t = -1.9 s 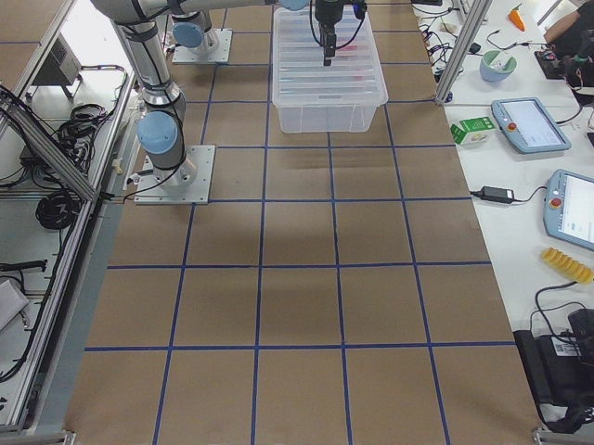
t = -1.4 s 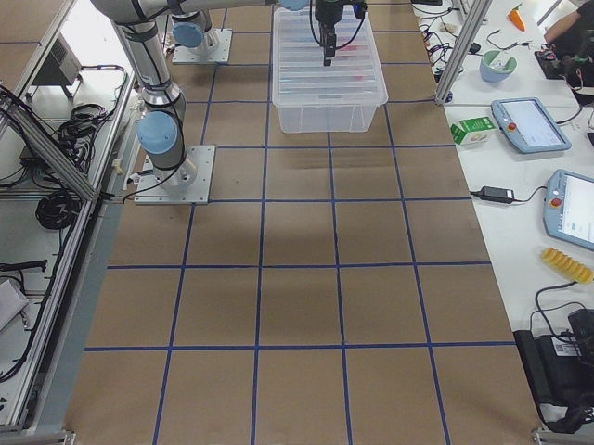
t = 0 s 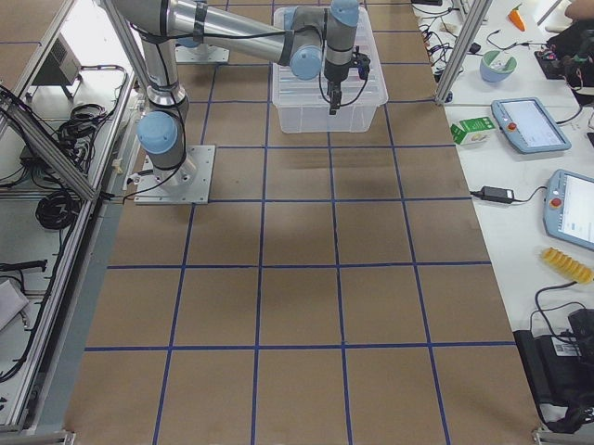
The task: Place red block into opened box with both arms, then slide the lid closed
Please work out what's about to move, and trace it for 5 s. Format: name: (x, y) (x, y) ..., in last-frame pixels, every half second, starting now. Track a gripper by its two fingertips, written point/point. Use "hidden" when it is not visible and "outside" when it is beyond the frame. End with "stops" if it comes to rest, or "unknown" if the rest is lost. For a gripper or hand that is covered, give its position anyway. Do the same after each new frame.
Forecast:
clear plastic box lid: (328, 55) (328, 64) (329, 73) (329, 81) (329, 84) stops
robot's right gripper: (329, 98)/(331, 115) (328, 108)/(331, 124) (330, 124)/(334, 137) (331, 138)/(336, 152) (330, 141)/(336, 156) (338, 126)/(342, 142) (333, 74)/(336, 94) (329, 55)/(329, 75) (327, 56)/(327, 75) stops

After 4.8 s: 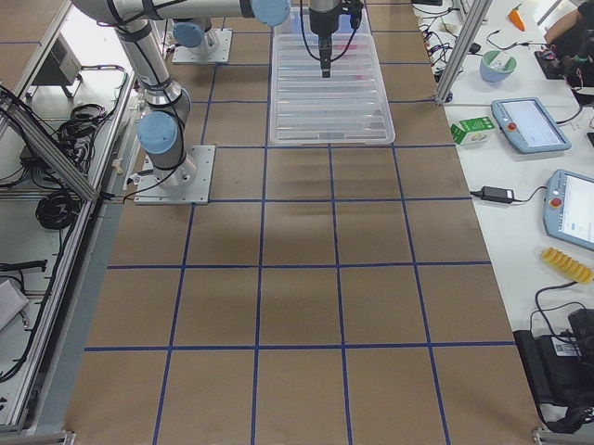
robot's left gripper: outside outside outside outside (315, 6)/(320, 14) (317, 18)/(323, 26) (318, 23)/(321, 27) (320, 10)/(322, 13) outside (327, 6)/(327, 10) (321, 26)/(321, 30)

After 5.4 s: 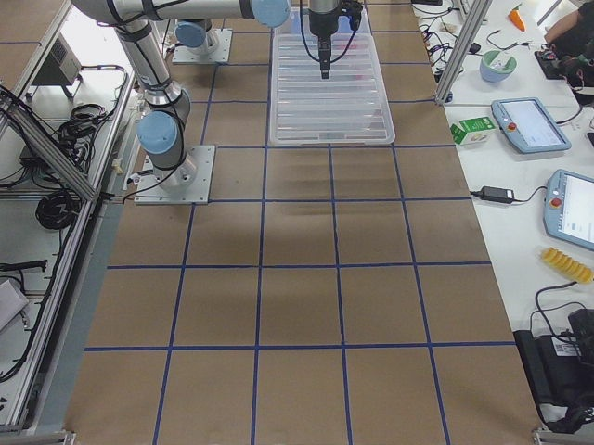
clear plastic box lid: (329, 88) (329, 88) (329, 88) (329, 88) (329, 88) (329, 88) (329, 88) (329, 87) (329, 72) (329, 64) (329, 57)
robot's left gripper: (316, 34)/(316, 38) (312, 41)/(312, 45) (310, 44)/(310, 48) (309, 46)/(310, 53) (313, 34)/(314, 45) (318, 12)/(321, 24) outside outside stops
robot's right gripper: (325, 60)/(326, 78) (325, 60)/(326, 78) (325, 60)/(326, 78) (326, 60)/(326, 78) (328, 82)/(329, 101) (322, 123)/(324, 145) (321, 149)/(324, 171) (323, 146)/(325, 169) (324, 130)/(327, 152) (326, 116)/(328, 136) (326, 107)/(328, 126)

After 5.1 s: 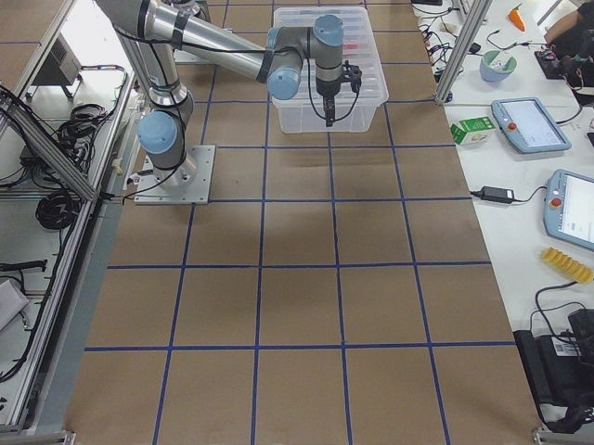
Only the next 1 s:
robot's right gripper: (327, 106)/(329, 126) (334, 92)/(337, 112) (329, 54)/(332, 73)

